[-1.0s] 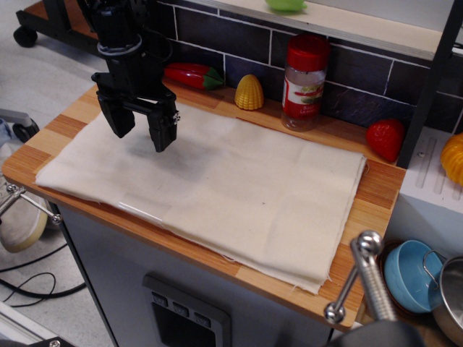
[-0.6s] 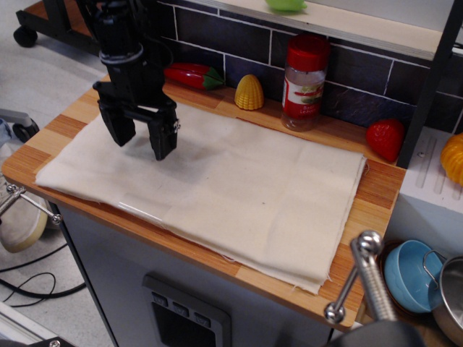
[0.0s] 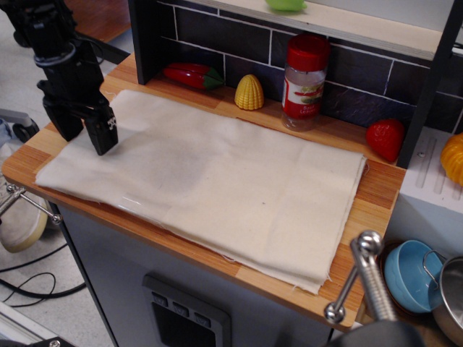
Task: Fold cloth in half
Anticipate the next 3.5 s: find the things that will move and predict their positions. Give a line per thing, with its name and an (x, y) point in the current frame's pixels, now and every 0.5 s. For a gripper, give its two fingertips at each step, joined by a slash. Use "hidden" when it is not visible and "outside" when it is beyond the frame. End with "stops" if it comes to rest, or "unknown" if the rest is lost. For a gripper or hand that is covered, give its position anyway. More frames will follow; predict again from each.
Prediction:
cream cloth: (215, 187) (213, 186) (211, 182) (208, 178) (231, 180) (258, 186) (276, 197) (284, 203)
black robot gripper: (69, 140)/(101, 154) (74, 134)/(101, 149) (88, 123)/(105, 132) (101, 111)/(109, 116) (146, 105)/(153, 108) (204, 106)/(210, 109) (260, 140)/(267, 143) (305, 173)/(313, 177)

